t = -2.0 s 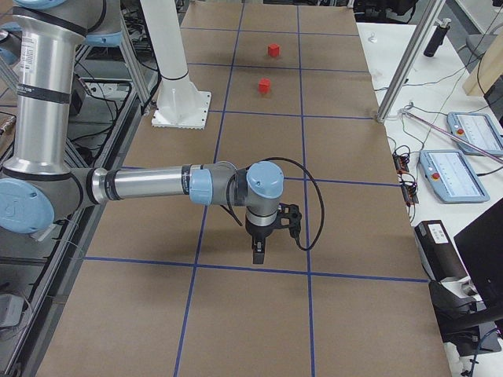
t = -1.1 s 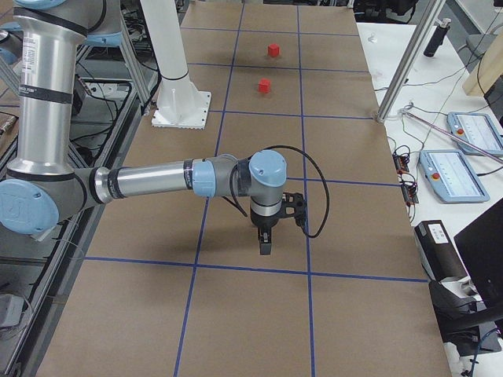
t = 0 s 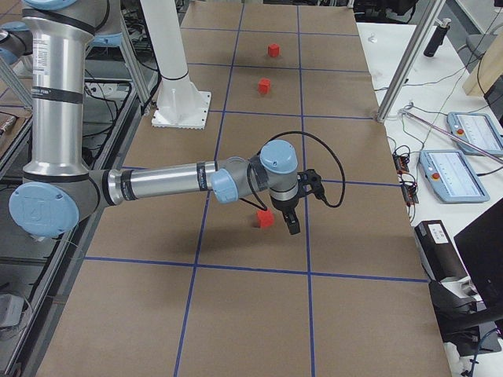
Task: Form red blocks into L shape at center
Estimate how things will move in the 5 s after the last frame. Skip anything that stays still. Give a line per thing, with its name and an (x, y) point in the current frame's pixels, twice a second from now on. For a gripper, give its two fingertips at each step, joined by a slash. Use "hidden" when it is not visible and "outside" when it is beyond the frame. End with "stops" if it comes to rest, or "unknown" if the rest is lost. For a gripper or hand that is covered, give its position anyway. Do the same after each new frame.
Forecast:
red cube: (265, 218) (265, 218) (265, 218) (265, 218) (265, 218) (272, 203) (279, 185) (275, 147) (272, 110) (262, 110) (259, 110)
robot's right gripper: (283, 207)/(293, 230) (275, 200)/(282, 220) (268, 201)/(274, 220) (265, 205)/(271, 223) (262, 206)/(269, 224) (266, 204)/(270, 215) (282, 174)/(286, 184) (285, 124)/(286, 133) (272, 103)/(271, 110) (263, 105)/(261, 111) (260, 105)/(259, 112)

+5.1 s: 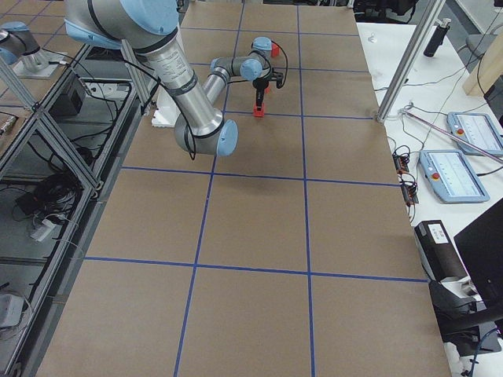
robot's left gripper: outside/(280, 1) outside/(280, 1) outside/(280, 0) outside outside/(292, 3) (292, 22)/(285, 26) (276, 52)/(270, 58) (264, 73)/(259, 80) (259, 79)/(253, 88) (263, 79)/(257, 88) (269, 81)/(263, 90)
robot's right gripper: (260, 105)/(259, 112) (260, 104)/(259, 112) (263, 98)/(261, 109) (288, 97)/(288, 110) (318, 126)/(323, 142) (321, 180)/(332, 202) (295, 226)/(303, 252) (289, 234)/(296, 260) stops

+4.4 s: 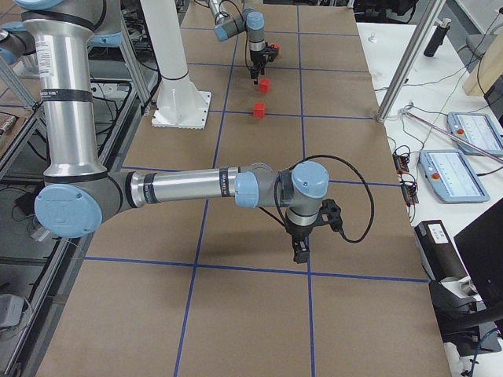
red cube: (264, 86) (264, 86) (264, 86) (264, 86) (269, 84) (273, 88) (274, 98) (274, 108) (274, 111) stops
robot's left gripper: (262, 79)/(256, 88) (268, 81)/(263, 90) (268, 83)/(263, 92) (264, 86)/(261, 92) (269, 84)/(266, 89) (279, 91)/(278, 96) (282, 102)/(281, 109) (275, 109)/(274, 115) (275, 108)/(275, 115) (275, 109)/(275, 116) (271, 111)/(271, 117)

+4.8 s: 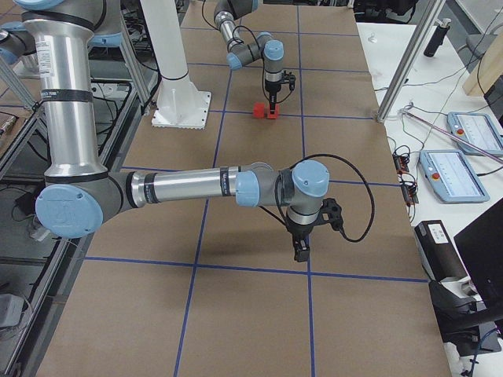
robot's left gripper: (272, 110)/(272, 117) (270, 110)/(270, 117) (269, 109)/(269, 116) (268, 109)/(268, 116) (268, 110)/(267, 116) (268, 110)/(267, 116) (267, 111)/(267, 117) (267, 111)/(267, 117) (268, 110)/(267, 117) (269, 106)/(267, 117) (269, 84)/(265, 95)

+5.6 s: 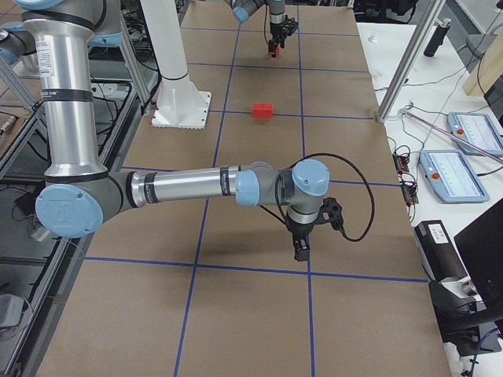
red cube: (273, 50) (273, 50) (273, 50) (273, 50) (273, 50) (273, 50) (273, 50) (273, 50) (274, 51) (276, 51) (286, 48)
robot's left gripper: (280, 52)/(273, 61) (283, 41)/(274, 48) (282, 41)/(272, 47) (280, 42)/(270, 48) (278, 45)/(269, 51) (276, 47)/(267, 53) (275, 48)/(266, 54) (274, 50)/(266, 55) (273, 52)/(267, 55) (275, 53)/(269, 56) (287, 54)/(280, 57)

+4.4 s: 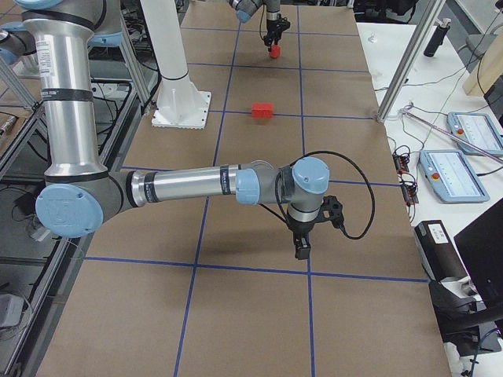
red cube: (274, 51) (284, 49) (294, 46) (299, 47) (293, 54) (288, 61) (282, 73) (275, 86) (269, 97) (266, 99) (265, 101)
robot's left gripper: (274, 53)/(269, 56) (284, 54)/(278, 58) (297, 49)/(289, 52) (301, 46)/(293, 50) (298, 52)/(289, 55) (290, 63)/(281, 65) (285, 81)/(275, 81) (279, 93)/(269, 92) (273, 98)/(263, 98) (271, 101)/(261, 100) (269, 103)/(259, 103)

